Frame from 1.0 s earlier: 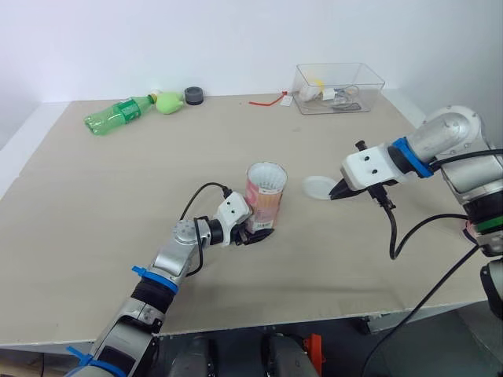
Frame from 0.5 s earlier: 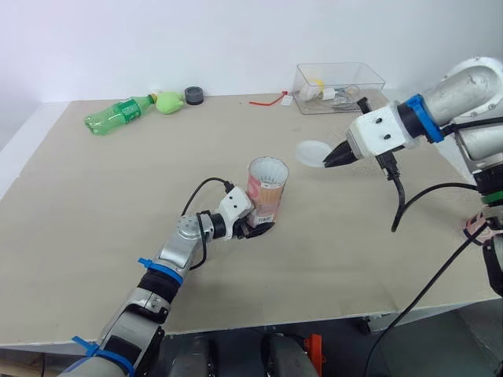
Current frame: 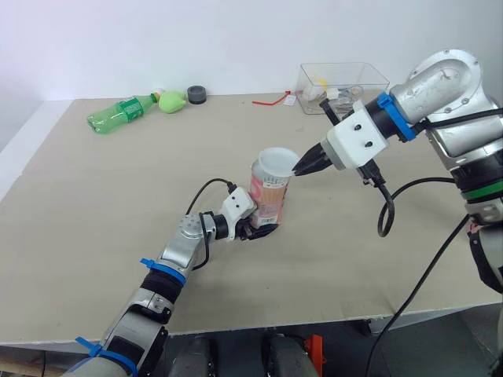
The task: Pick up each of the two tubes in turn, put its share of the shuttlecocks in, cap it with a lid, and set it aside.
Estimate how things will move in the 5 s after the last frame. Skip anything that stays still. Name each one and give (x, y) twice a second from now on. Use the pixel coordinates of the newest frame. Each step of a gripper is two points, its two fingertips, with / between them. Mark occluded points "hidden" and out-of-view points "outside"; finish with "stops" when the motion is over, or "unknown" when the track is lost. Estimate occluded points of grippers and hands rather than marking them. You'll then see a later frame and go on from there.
pink patterned tube: (269, 196) (269, 196) (268, 197) (268, 198) (268, 199) (268, 200) (265, 201) (264, 202) (267, 203) (265, 209) (262, 211)
white round plastic lid: (279, 162) (273, 170) (272, 171) (271, 172) (271, 172) (271, 173) (268, 176) (268, 177) (271, 179) (269, 186) (266, 188)
left gripper: (265, 198)/(279, 225) (266, 199)/(280, 225) (265, 200)/(279, 227) (265, 200)/(280, 228) (264, 201)/(279, 229) (264, 202)/(279, 229) (262, 203)/(276, 230) (262, 204)/(276, 231) (263, 205)/(277, 233) (257, 210)/(268, 242) (241, 212)/(254, 243)
right gripper: (292, 170)/(294, 175) (285, 177)/(288, 181) (284, 178)/(287, 183) (278, 147)/(286, 163) (269, 161)/(273, 171) (261, 173)/(263, 178) (259, 176)/(261, 180) (262, 164)/(264, 174) (286, 125)/(287, 154) (293, 196)/(288, 224) (280, 215)/(272, 244)

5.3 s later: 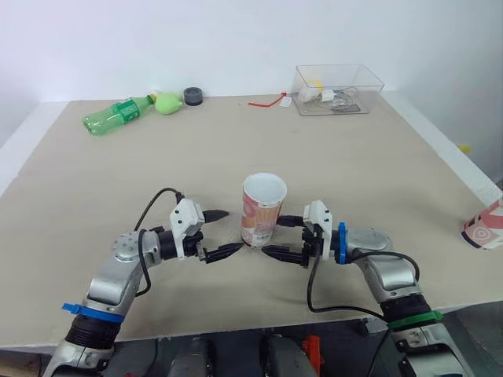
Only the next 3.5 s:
pink patterned tube: (261, 212) (259, 214) (248, 215) (245, 214) (305, 202) (365, 191) (425, 179) (428, 181)
white round plastic lid: (265, 188) (263, 190) (251, 192) (247, 192) (313, 179) (379, 166) (445, 154) (451, 157)
left gripper: (230, 213)/(244, 243) (224, 222)/(237, 253) (225, 226)/(237, 258) (224, 225)/(237, 256) (232, 220)/(245, 253) (239, 216)/(253, 249) (247, 211)/(261, 246) (249, 214)/(262, 250)
right gripper: (270, 219)/(261, 249) (263, 218)/(251, 247) (252, 218)/(241, 249) (249, 218)/(238, 245) (308, 210)/(290, 230) (366, 202)/(342, 214) (424, 194)/(394, 199) (424, 200)/(388, 206)

